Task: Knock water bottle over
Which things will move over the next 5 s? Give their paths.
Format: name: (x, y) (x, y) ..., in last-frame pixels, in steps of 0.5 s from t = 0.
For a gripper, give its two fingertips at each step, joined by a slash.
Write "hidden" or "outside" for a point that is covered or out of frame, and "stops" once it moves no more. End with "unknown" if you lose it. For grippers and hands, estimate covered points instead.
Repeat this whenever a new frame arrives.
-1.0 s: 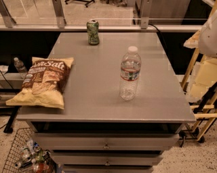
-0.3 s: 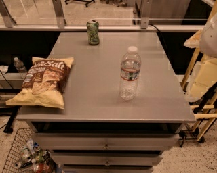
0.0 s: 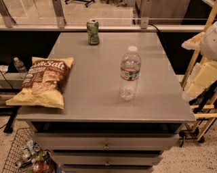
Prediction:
clear plastic water bottle: (130, 75) (130, 75) (130, 75) (130, 75) (130, 75) (130, 75) (130, 75) (130, 75) (131, 73) (135, 66) (137, 63)
robot gripper: (182, 46)/(184, 98) (168, 47)/(171, 95) (153, 50)/(158, 95) (141, 54)/(148, 95) (133, 55)/(142, 94) (132, 53)/(139, 93) (130, 57)/(133, 87) (129, 62)/(127, 81) (130, 62)/(127, 78) (131, 56)/(131, 72) (129, 55)/(132, 70)

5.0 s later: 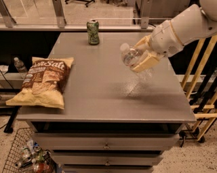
clear plastic water bottle: (137, 63) (133, 70) (130, 79) (129, 85) (129, 85) (131, 87) (136, 92) (140, 95) (140, 95) (142, 97) (145, 100)
robot gripper: (129, 55)/(132, 70) (122, 63)/(127, 79) (119, 74)/(126, 90) (117, 81)/(126, 97) (117, 81)/(126, 98) (116, 78)/(129, 99) (112, 72)/(136, 104) (111, 66)/(142, 107) (114, 64)/(145, 107) (122, 63)/(154, 107) (131, 64)/(164, 109)

